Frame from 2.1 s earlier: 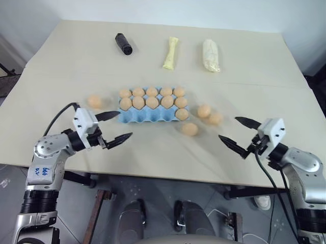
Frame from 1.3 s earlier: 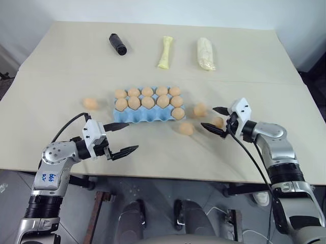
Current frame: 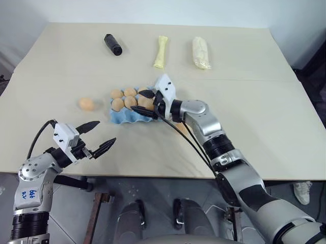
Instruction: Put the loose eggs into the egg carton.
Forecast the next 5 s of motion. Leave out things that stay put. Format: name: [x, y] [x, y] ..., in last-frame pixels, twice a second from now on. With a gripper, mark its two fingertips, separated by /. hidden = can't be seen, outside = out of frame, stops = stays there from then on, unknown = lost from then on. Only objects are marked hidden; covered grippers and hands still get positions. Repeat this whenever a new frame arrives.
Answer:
brown egg: [149, 105] [144, 112] [142, 115] [142, 115] [139, 115] [143, 114] [156, 114] [161, 115] [160, 115] [159, 114] [156, 115]
brown egg: hidden hidden [190, 107] hidden [189, 106] hidden [191, 107] [197, 108] [196, 108] [192, 105] [170, 98]
brown egg: [87, 104] [84, 105] [81, 106] [80, 106] [78, 107] [79, 107] [80, 106] [86, 104] [86, 105] [84, 105] [80, 106]
left gripper: [100, 121]/[116, 138] [106, 117]/[122, 135] [106, 119]/[121, 135] [96, 124]/[113, 140] [95, 123]/[113, 139] [96, 122]/[114, 138] [101, 120]/[118, 137] [119, 117]/[132, 136] [119, 117]/[133, 136] [111, 119]/[126, 137] [95, 121]/[112, 136]
right gripper: [138, 93]/[130, 107] [165, 97]/[155, 117] [165, 102]/[156, 123] [138, 104]/[131, 124] [139, 107]/[134, 121] [142, 105]/[137, 117] [163, 104]/[157, 119] [219, 111]/[206, 129] [212, 107]/[199, 123] [194, 97]/[184, 112] [172, 91]/[164, 105]

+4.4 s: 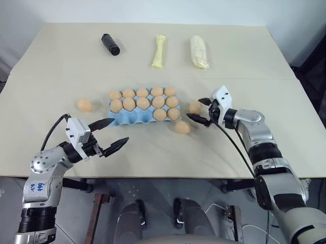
brown egg: [195, 107] [179, 96] [135, 109] [145, 115] [144, 115] [146, 115] [140, 116] hidden [141, 116] [144, 115] [145, 115]
brown egg: [182, 128] [179, 128] [179, 127] [182, 128] [181, 127] [182, 128] [144, 116] [118, 115] [126, 118] [129, 117] [130, 117]
brown egg: [85, 105] [80, 106] [80, 106] [84, 105] [83, 106] [84, 105] [78, 107] [77, 107] [79, 106] [82, 104] [83, 103]
left gripper: [115, 119]/[129, 137] [95, 121]/[113, 136] [92, 123]/[110, 137] [107, 119]/[122, 136] [123, 123]/[134, 143] [116, 126]/[128, 145] [95, 132]/[111, 147] [88, 136]/[105, 149] [79, 135]/[98, 146] [55, 123]/[77, 127] [72, 93]/[93, 96]
right gripper: [198, 100]/[186, 114] [181, 88]/[173, 102] [135, 101]/[129, 117] [183, 107]/[176, 129] [214, 128]/[205, 148] [180, 120]/[175, 135] [144, 108]/[138, 123] [116, 102]/[110, 118] [165, 110]/[160, 134] [192, 121]/[186, 144] [189, 122]/[183, 145]

